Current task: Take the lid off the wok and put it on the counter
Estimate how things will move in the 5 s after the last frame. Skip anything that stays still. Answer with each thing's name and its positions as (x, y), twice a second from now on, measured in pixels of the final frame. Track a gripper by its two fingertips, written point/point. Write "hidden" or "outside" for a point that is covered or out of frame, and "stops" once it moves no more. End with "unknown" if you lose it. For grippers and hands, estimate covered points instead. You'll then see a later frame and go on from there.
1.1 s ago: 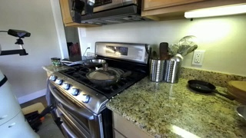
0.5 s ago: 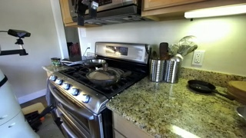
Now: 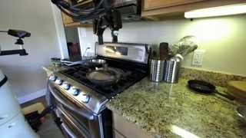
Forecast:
shiny metal lid with knob: (105, 73) (105, 73) (105, 73) (105, 73) (105, 73) (105, 73) (105, 73) (105, 73) (105, 73) (107, 70) (109, 66)
gripper: (115, 42)/(102, 44) (117, 46)/(104, 47) (117, 61)/(105, 60) (114, 63)/(103, 62) (112, 63)/(101, 62) (111, 64)/(100, 62) (111, 66)/(100, 64) (111, 69)/(102, 67) (108, 68)/(104, 67) (107, 67)/(102, 66) (112, 60)/(106, 60)

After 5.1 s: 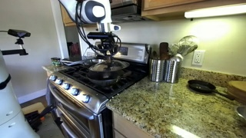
shiny metal lid with knob: (109, 66) (119, 63) (137, 66) (149, 75) (158, 85) (159, 93) (156, 98) (154, 100) stops
gripper: (113, 60)/(107, 59) (121, 56)/(116, 56) (139, 57)/(133, 56) (158, 65)/(151, 63) (164, 77)/(157, 74) (162, 84)/(157, 81) (157, 91)/(152, 87) (156, 93)/(151, 89) (155, 93)/(150, 89) (156, 94)/(150, 88) (161, 90)/(150, 82)

